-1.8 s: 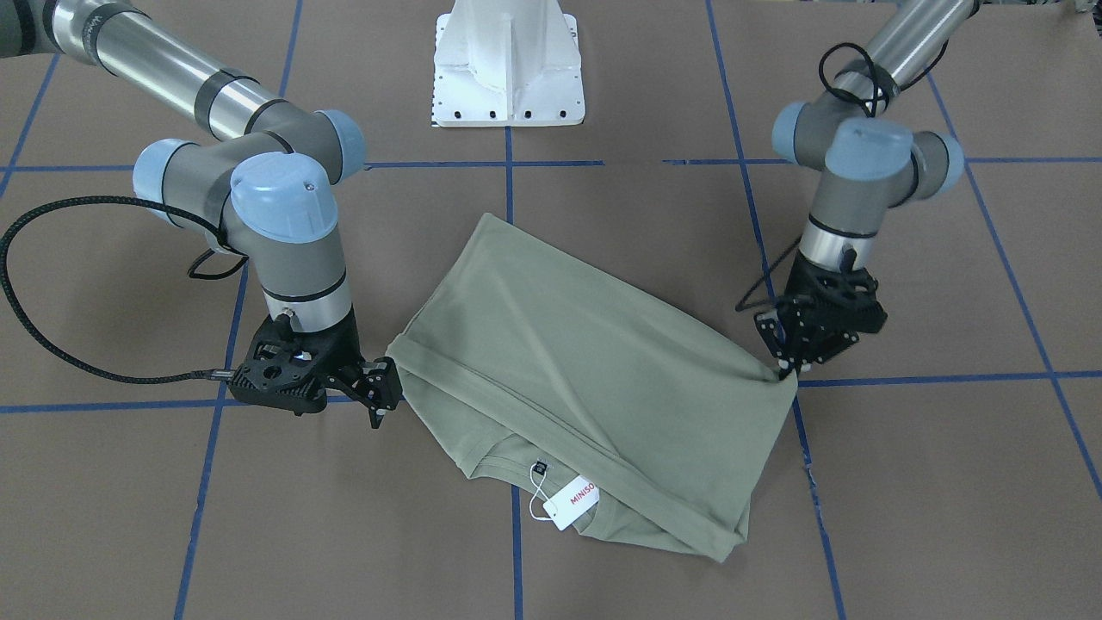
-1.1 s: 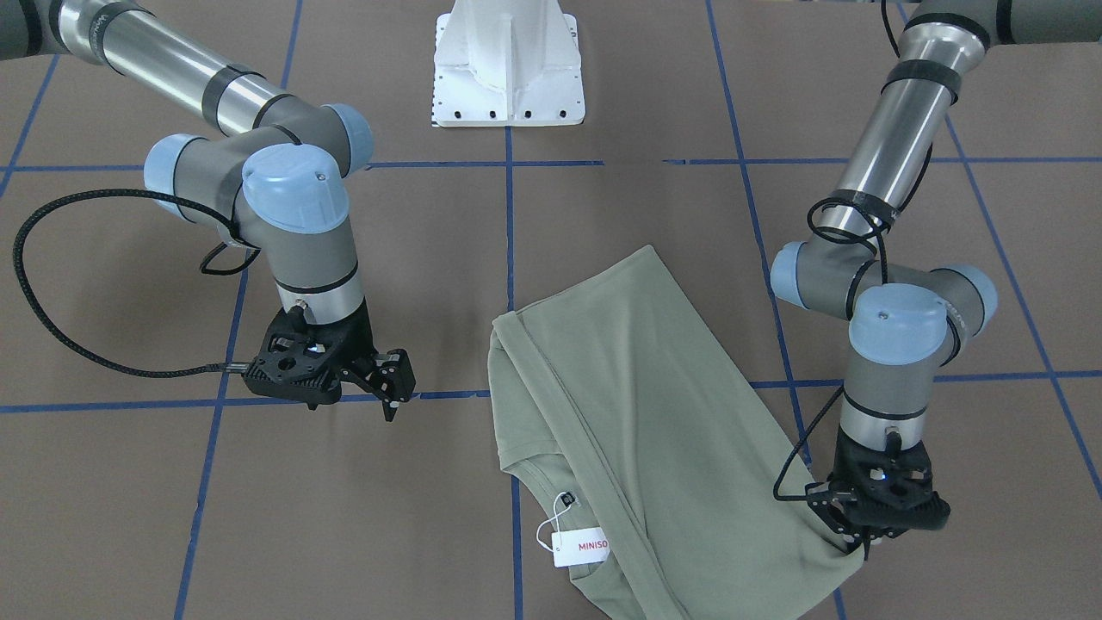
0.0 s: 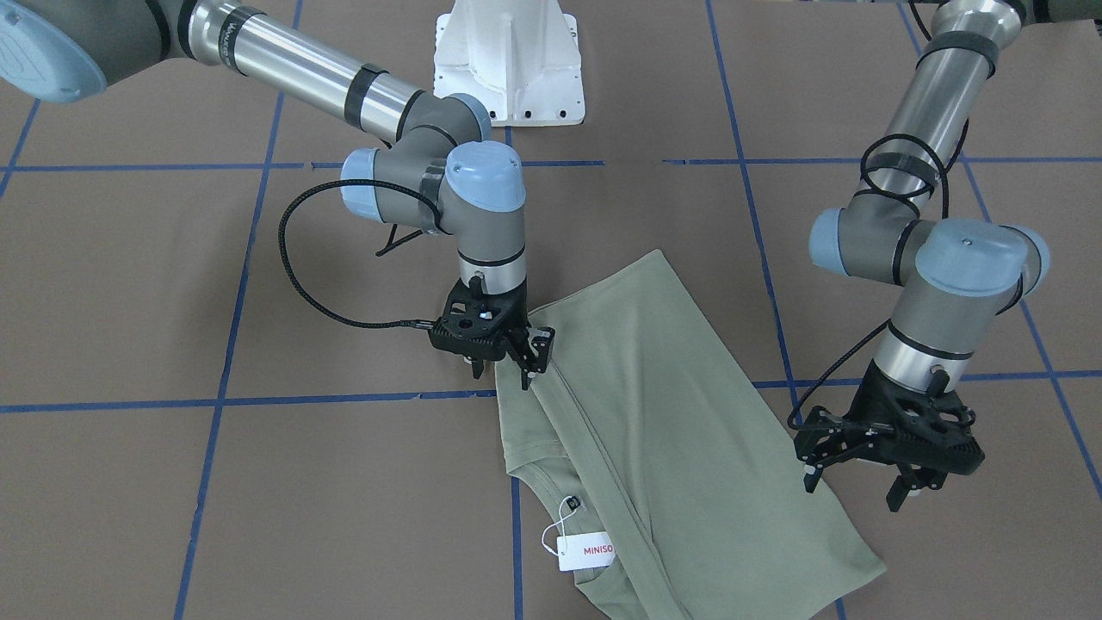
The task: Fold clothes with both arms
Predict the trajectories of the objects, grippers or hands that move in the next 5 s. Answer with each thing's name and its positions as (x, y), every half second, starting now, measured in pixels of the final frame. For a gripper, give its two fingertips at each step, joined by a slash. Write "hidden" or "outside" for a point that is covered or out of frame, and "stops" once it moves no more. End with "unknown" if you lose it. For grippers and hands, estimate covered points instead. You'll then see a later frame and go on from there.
olive green shirt: (665, 470) (665, 470) (664, 469) (652, 459) (622, 432) (563, 379) (531, 351) stops
robot's left gripper: (887, 506)/(810, 488) (885, 504)/(809, 486) (885, 502)/(810, 484) (885, 501)/(810, 483) (881, 498)/(807, 480) (875, 496)/(801, 477) (869, 494)/(796, 474) (869, 494)/(796, 474) (866, 492)/(793, 473) stops
robot's right gripper: (525, 387)/(481, 377) (523, 382)/(484, 373) (507, 380)/(495, 378) (504, 373)/(503, 372) (451, 288)/(450, 288) (418, 221)/(417, 221) (426, 202)/(424, 202) (454, 207)/(416, 206) (492, 271)/(433, 269) (495, 311)/(440, 309) (486, 318)/(438, 316)

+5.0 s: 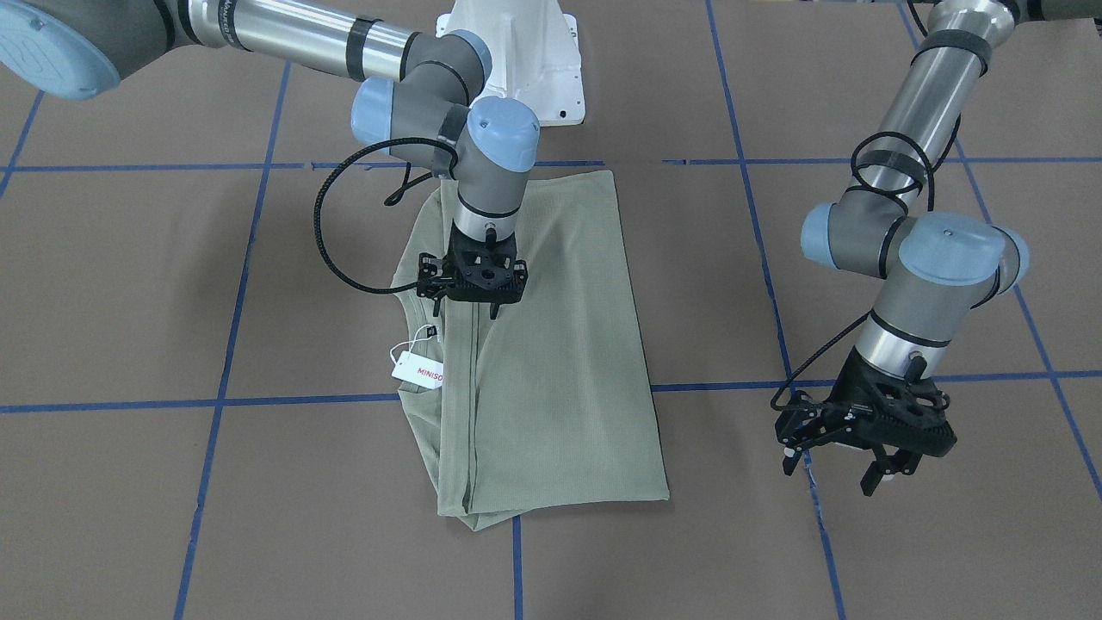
robot's right gripper: (486, 318)/(438, 316) (483, 320)/(439, 318) (478, 320)/(440, 319) (470, 322)/(442, 322) (452, 321)/(451, 321) (417, 309)/(414, 309) (423, 307)/(381, 306) (465, 277)/(404, 276) (484, 244)/(427, 240) (452, 222)/(395, 214) (441, 211)/(383, 203)

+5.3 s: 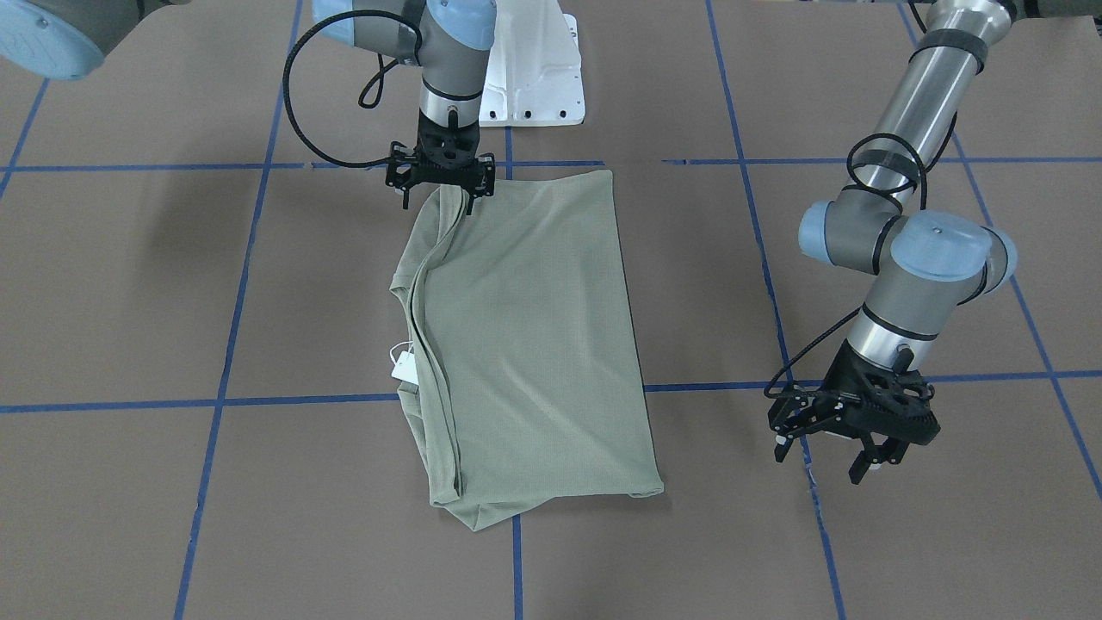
robot's right gripper: (465, 213)/(408, 207) (466, 227)/(426, 223) (438, 227)/(436, 226) (412, 227)/(411, 227) (415, 227)/(393, 225) (454, 246)/(393, 246) (476, 325)/(411, 328) (461, 361)/(397, 366) (450, 365)/(386, 370) (434, 371)/(371, 375) (374, 393)/(307, 397)

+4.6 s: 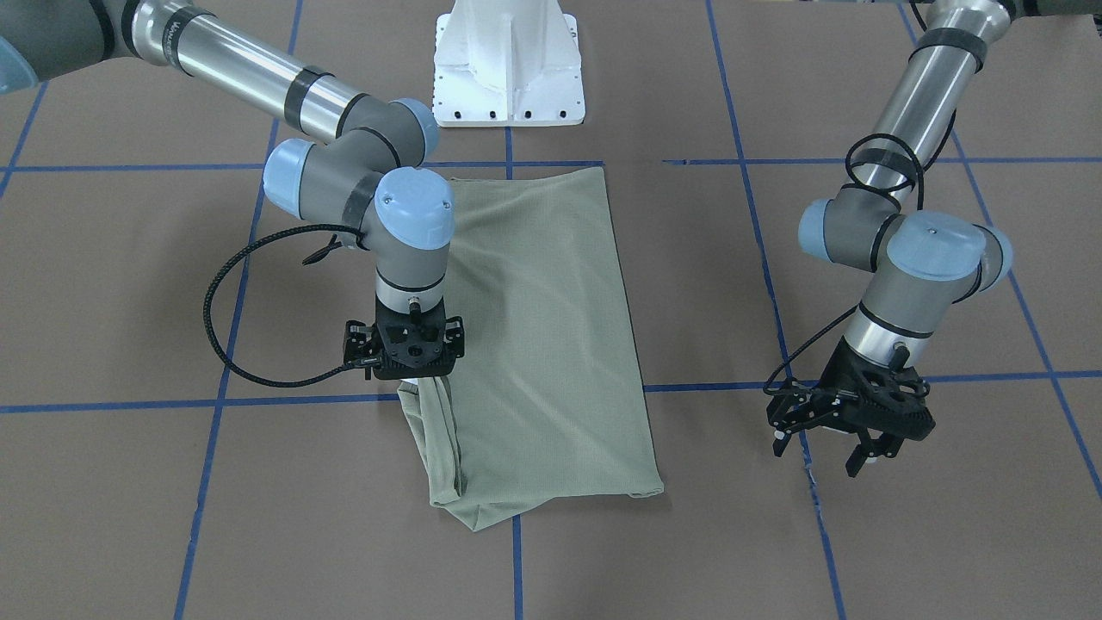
robot's left gripper: (845, 472)/(778, 453) (844, 471)/(777, 452) (824, 459)/(760, 440) (734, 342)/(682, 321) (667, 211)/(626, 193) (631, 183)/(600, 176) (613, 183)/(584, 178) (600, 183)/(574, 179) (585, 184)/(577, 183) stops
robot's right gripper: (430, 373)/(367, 377) (365, 395)/(298, 399) (369, 383)/(300, 389) (409, 314)/(347, 317) (422, 211)/(373, 212) (432, 173)/(392, 180) (433, 169)/(394, 177) (434, 169)/(395, 177) (438, 168)/(399, 176) (453, 178)/(410, 178) (464, 199)/(423, 191)

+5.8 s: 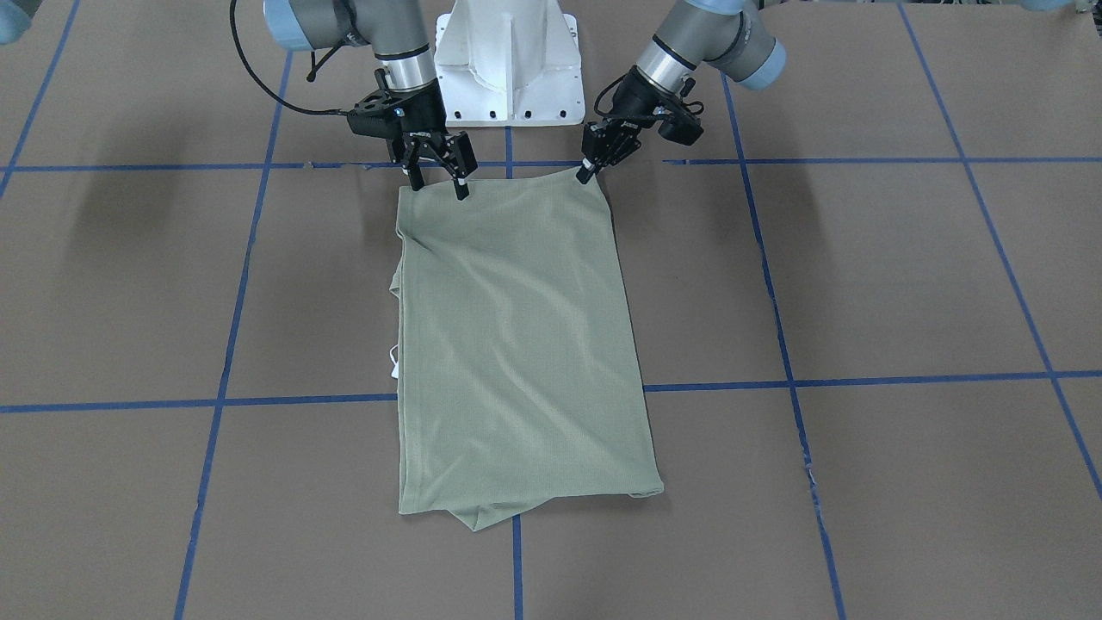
olive green shirt: (518, 346) (518, 346) (518, 346) (518, 346) (518, 317) (517, 274) (518, 267) (521, 276) (523, 287) (525, 293) (527, 296)
robot's left gripper: (581, 183)/(579, 183) (581, 183)/(580, 183) (581, 183)/(580, 183) (581, 183)/(579, 183) (578, 177)/(577, 177) (577, 104)/(576, 103) (592, 50)/(591, 49) (591, 180)/(589, 180) (639, 263)/(637, 263) (635, 309)/(633, 309) (633, 327)/(631, 327)
robot's right gripper: (463, 200)/(422, 191) (462, 201)/(424, 193) (461, 204)/(429, 197) (456, 205)/(446, 203) (454, 202)/(453, 201) (446, 139)/(444, 139) (430, 91)/(428, 91) (449, 188)/(446, 188) (463, 281)/(461, 280) (463, 304)/(460, 303) (466, 314)/(463, 313)

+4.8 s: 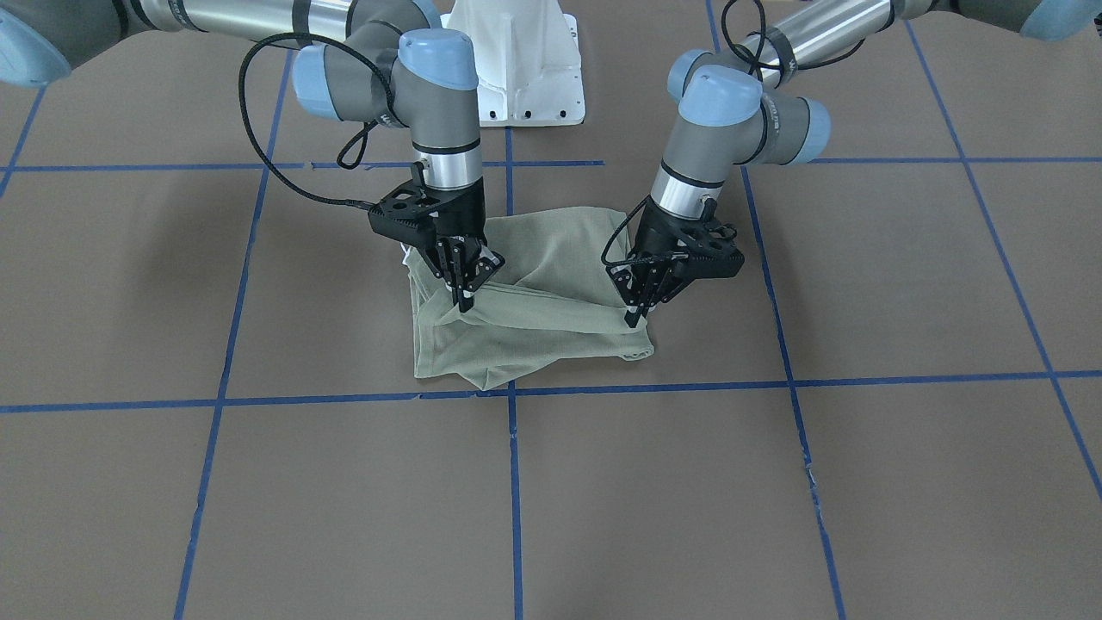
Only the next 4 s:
robot's left gripper: (633, 325)/(631, 325) (641, 325)/(622, 325) (662, 312)/(605, 305) stops
robot's right gripper: (465, 310)/(463, 309) (479, 324)/(459, 316) (521, 303)/(466, 290) (513, 313)/(457, 299) (494, 368)/(437, 350) (442, 435)/(380, 412) (495, 396)/(432, 378) (497, 373)/(445, 358) (477, 370)/(450, 362)

